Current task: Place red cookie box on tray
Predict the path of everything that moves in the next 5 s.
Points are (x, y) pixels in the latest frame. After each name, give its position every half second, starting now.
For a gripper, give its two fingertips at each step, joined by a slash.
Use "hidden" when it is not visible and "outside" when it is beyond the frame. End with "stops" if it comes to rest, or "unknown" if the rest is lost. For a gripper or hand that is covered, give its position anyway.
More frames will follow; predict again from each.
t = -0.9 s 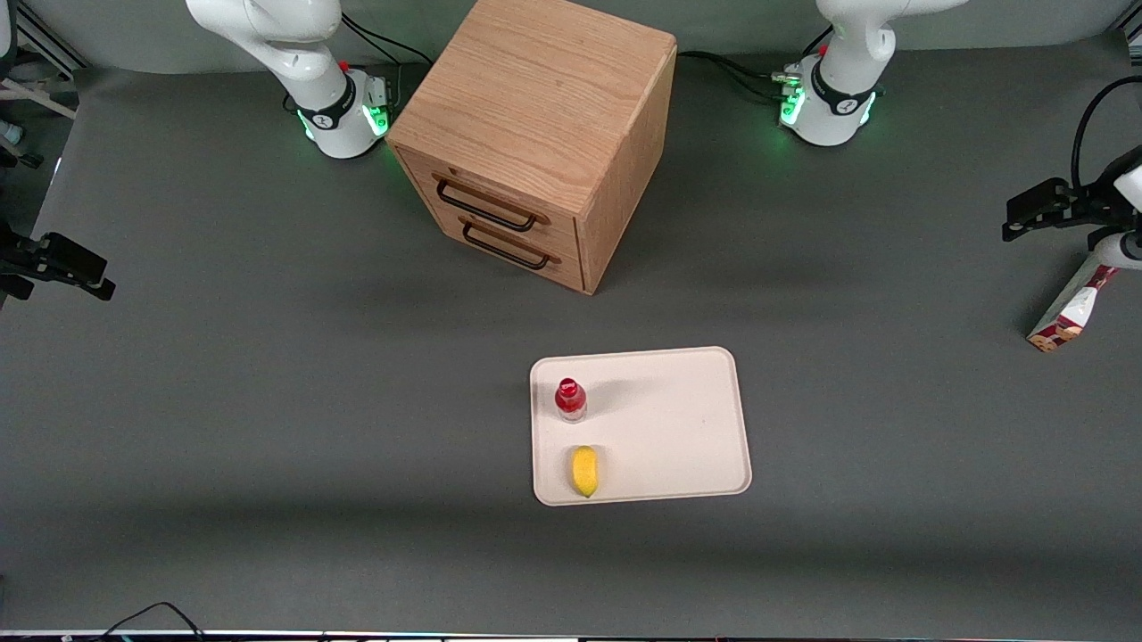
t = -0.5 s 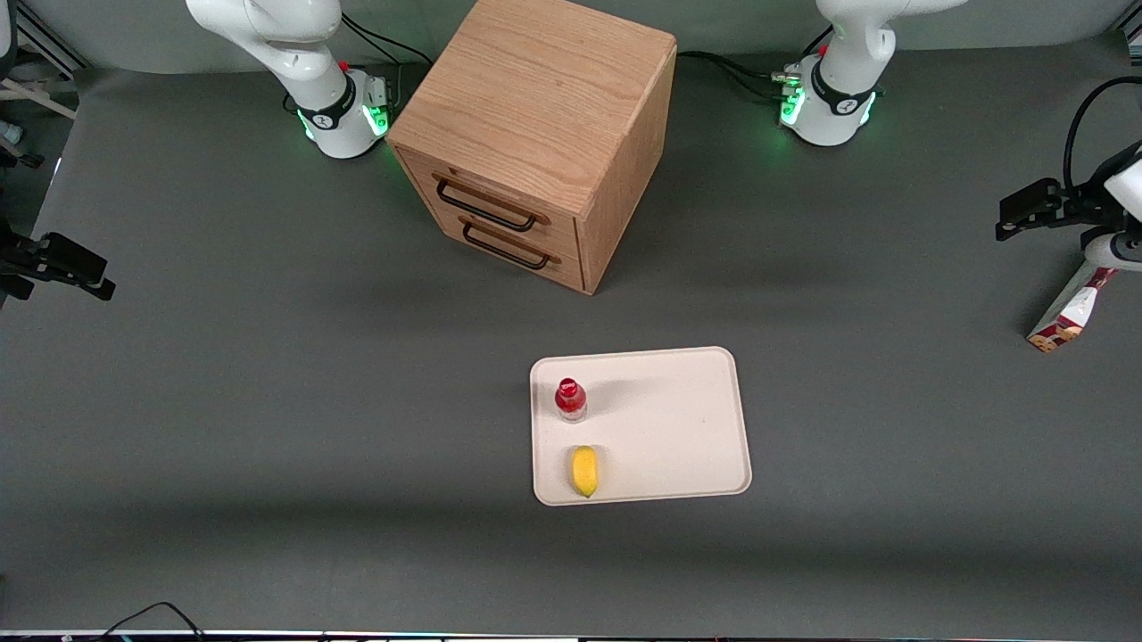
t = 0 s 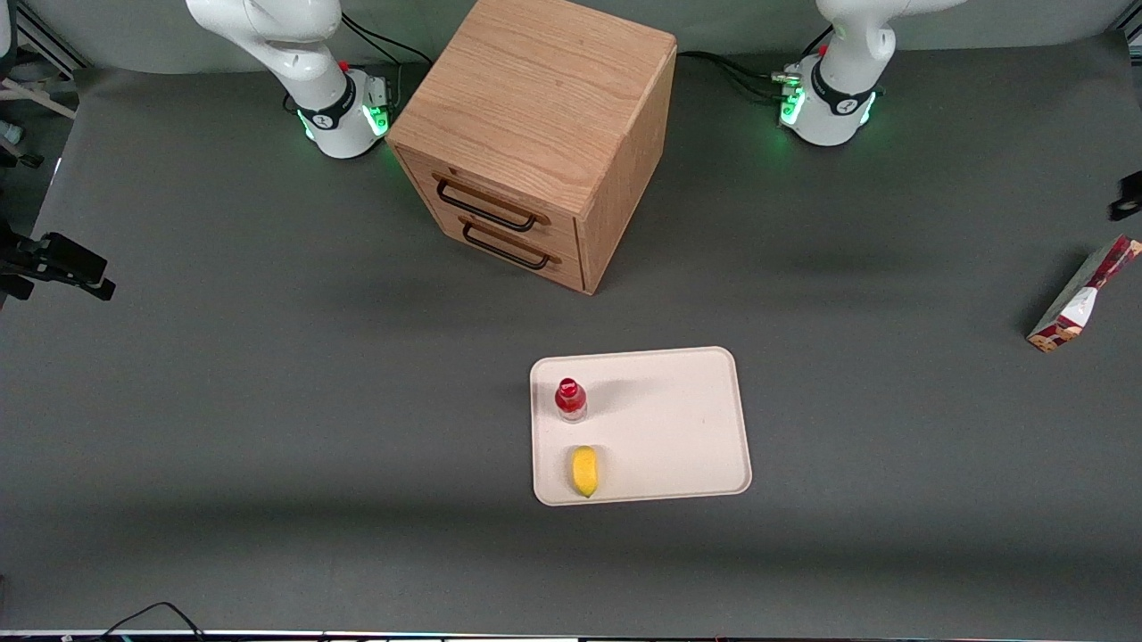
red cookie box: (1083, 294) (1083, 294) (1083, 294) (1087, 295) (1095, 298) (1124, 297) (1140, 286) (1050, 288) (862, 337) (757, 391) (743, 405)
gripper: (1109, 216)/outside outside (1103, 269)/outside (1077, 272)/(1115, 295) (1088, 287)/(1092, 289) outside outside (1041, 276)/(1045, 276) (829, 334)/(832, 334) (743, 397)/(745, 397) (721, 418)/(734, 417)

